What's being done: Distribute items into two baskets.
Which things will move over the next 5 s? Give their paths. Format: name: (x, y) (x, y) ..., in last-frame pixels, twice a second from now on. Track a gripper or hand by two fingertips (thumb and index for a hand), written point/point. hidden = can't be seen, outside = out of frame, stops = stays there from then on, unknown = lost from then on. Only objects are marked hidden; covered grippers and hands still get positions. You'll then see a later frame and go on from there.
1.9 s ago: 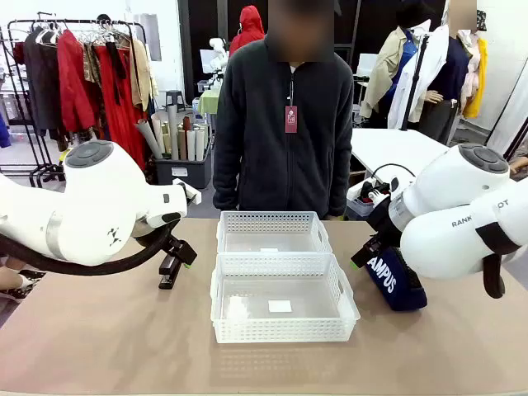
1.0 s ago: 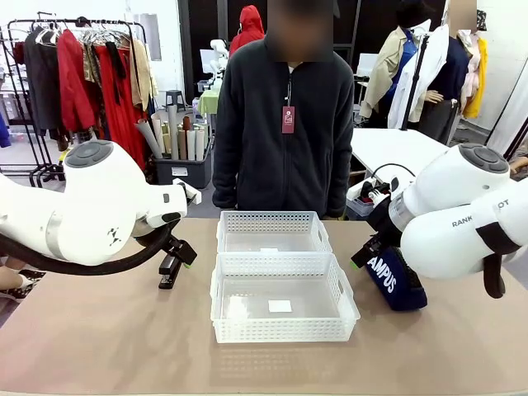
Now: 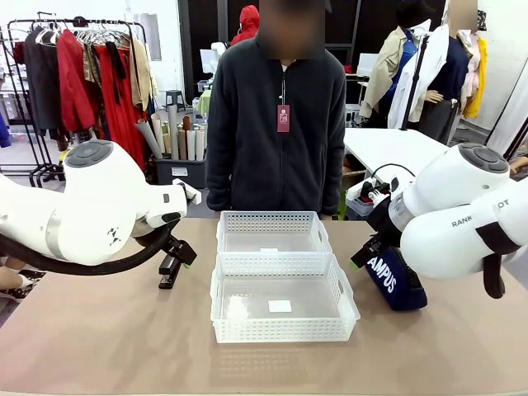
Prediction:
robot's left gripper: (188, 264)/(161, 248) (185, 261)/(156, 246) (195, 234)/(165, 224) (195, 213)/(169, 214) (196, 213)/(169, 213) (207, 208)/(181, 218) (212, 143)/(194, 172) (206, 116)/(196, 152) (207, 113)/(198, 150) (193, 65)/(194, 114) (184, 56)/(187, 105)
robot's right gripper: (377, 247)/(353, 265) (369, 241)/(344, 255) (371, 229)/(346, 233) (367, 208)/(348, 198) (367, 209)/(347, 200) (361, 202)/(343, 187) (351, 159)/(343, 124) (355, 142)/(353, 103) (353, 139)/(353, 99) (356, 104)/(369, 53) (371, 93)/(387, 41)

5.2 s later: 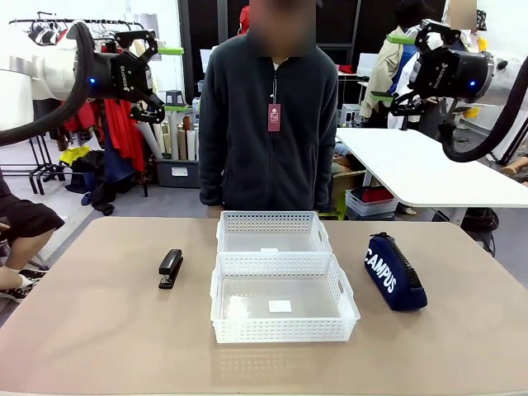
hand on the left: (222, 220)/(215, 230) (221, 221)/(215, 231) (220, 221)/(214, 231) (217, 222)/(211, 232) (215, 224)/(209, 234) (222, 223)/(216, 232) (227, 221)/(222, 231) (233, 219)/(227, 229) (229, 221)/(223, 231) stops
hand on the right: outside outside (355, 175)/(363, 180) (360, 200)/(377, 219) (360, 200)/(377, 219) (363, 200)/(378, 219) (364, 199)/(377, 218) (363, 198)/(375, 217) (359, 199)/(372, 217) stops
robot's right gripper: (371, 93)/(387, 41) (371, 94)/(387, 41) (371, 94)/(387, 41) (371, 94)/(387, 41) (371, 94)/(387, 41) (371, 94)/(387, 41) (366, 98)/(378, 46) (368, 113)/(363, 66) (393, 136)/(368, 104) (423, 170)/(386, 155) (424, 188)/(386, 178)

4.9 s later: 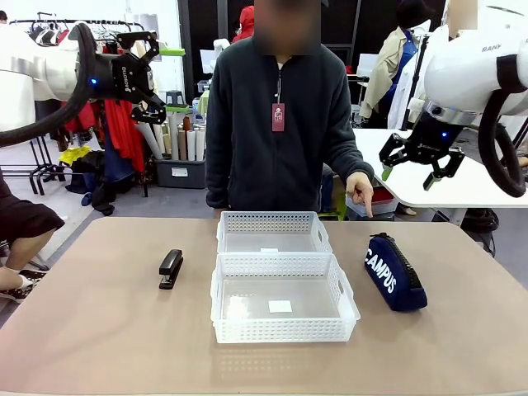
navy CAMPUS pencil case: (395, 272) (395, 272) (395, 272) (395, 272) (395, 272) (396, 272) (398, 272) (403, 257) (415, 229) (421, 170) (421, 132)
hand on the right: (356, 200)/(370, 217) (358, 200)/(373, 218) (359, 200)/(373, 219) (360, 201)/(372, 219) (359, 201)/(371, 219) (358, 201)/(372, 220) (356, 200)/(371, 218) (336, 193)/(350, 209) (322, 220)/(327, 229) stops
robot's right gripper: (424, 188)/(385, 178) (424, 188)/(386, 178) (429, 227)/(390, 224) (416, 249)/(379, 249) (418, 256)/(382, 257) (408, 259)/(383, 260) (400, 260)/(393, 260) (403, 244)/(399, 244) (418, 209)/(414, 209) (428, 151)/(423, 150) (428, 104)/(423, 103)

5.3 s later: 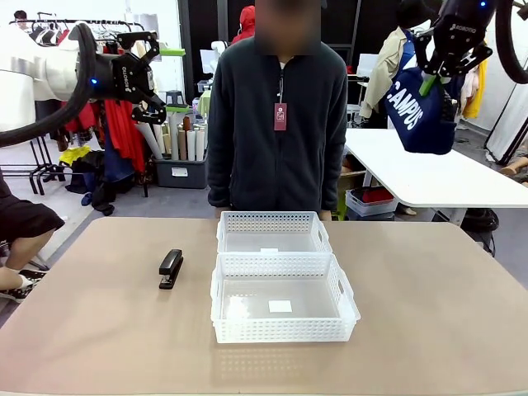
navy CAMPUS pencil case: (421, 111) (419, 112) (419, 112) (419, 112) (419, 112) (419, 113) (412, 117) (380, 120) (341, 124) (318, 139) (303, 155)
hand on the left: (229, 221)/(223, 231) (228, 221)/(222, 231) (222, 221)/(217, 231) (218, 221)/(212, 231) (216, 223)/(210, 233) (222, 220)/(216, 230) (226, 218)/(220, 228) (226, 218)/(220, 228) (224, 218)/(218, 228) (233, 184)/(217, 181) (244, 158)/(221, 143)
hand on the right: (320, 222)/(324, 231) (325, 219)/(333, 226) (304, 192)/(307, 210) (293, 196)/(291, 220) (295, 196)/(294, 222) (297, 190)/(297, 214) (297, 187)/(297, 211) (296, 185)/(296, 208) (297, 185)/(298, 207) (304, 199)/(308, 212) (311, 212)/(317, 218)
robot's right gripper: (429, 95)/(424, 94) (428, 96)/(423, 95) (428, 96)/(423, 95) (428, 96)/(423, 95) (428, 96)/(423, 95) (428, 96)/(423, 95) (419, 102)/(414, 102) (385, 105)/(382, 106) (345, 111)/(344, 112) (318, 125)/(318, 127) (309, 144)/(309, 146)

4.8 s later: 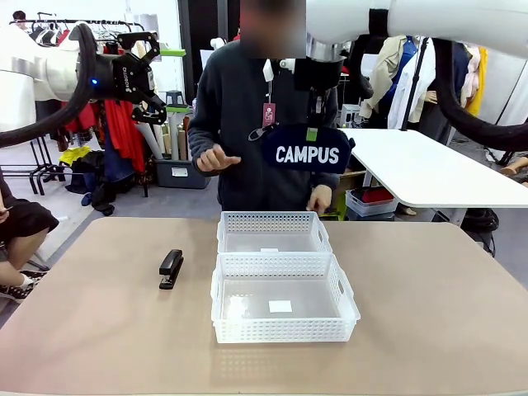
navy CAMPUS pencil case: (306, 148) (299, 164) (296, 170) (296, 171) (296, 171) (296, 171) (296, 173) (291, 186) (283, 213) (281, 228) (278, 235)
hand on the left: (240, 159)/(217, 146) (250, 156)/(226, 139) (252, 157)/(225, 140) (251, 144)/(225, 142) (249, 181)/(243, 198) (250, 193)/(250, 216) (251, 192)/(253, 214) (252, 187)/(251, 209) (254, 184)/(249, 206) (256, 184)/(250, 209) (255, 186)/(248, 211)
hand on the right: (309, 209)/(316, 215) (314, 216)/(319, 223) (316, 218)/(321, 225) (317, 218)/(322, 225) (315, 218)/(320, 226) (313, 218)/(318, 226) (316, 219)/(321, 227) (322, 218)/(327, 227) (326, 218)/(332, 226) stops
robot's right gripper: (311, 137)/(311, 139) (305, 153)/(305, 155) (302, 158)/(302, 160) (302, 159)/(302, 161) (302, 159)/(302, 161) (302, 159)/(302, 161) (302, 159)/(302, 161) (290, 177)/(290, 180) (284, 201)/(284, 203) (284, 215)/(285, 217) (282, 223)/(281, 225)

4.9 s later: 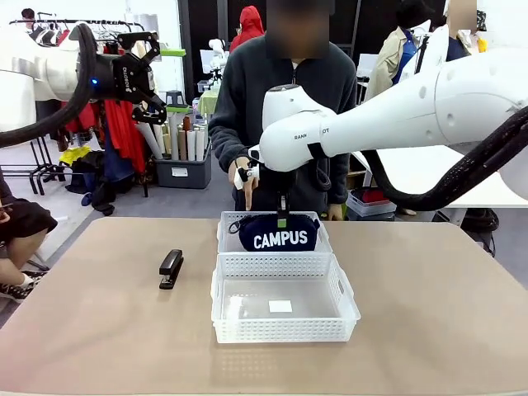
hand on the left: (256, 186)/(248, 210) (253, 187)/(245, 212) (247, 198)/(240, 218) (240, 209)/(234, 224) (233, 220)/(229, 230) (233, 221)/(228, 231) (232, 221)/(228, 231) (232, 221)/(227, 231) (231, 221)/(226, 231) outside outside
robot's right gripper: (282, 221)/(282, 223) (280, 226)/(280, 229) (281, 221)/(280, 231) (281, 209)/(278, 227) (280, 199)/(276, 217) (280, 197)/(275, 214) (279, 198)/(273, 214) (294, 178)/(280, 181) (327, 154)/(308, 142) (337, 163)/(317, 145) (336, 161)/(316, 143)

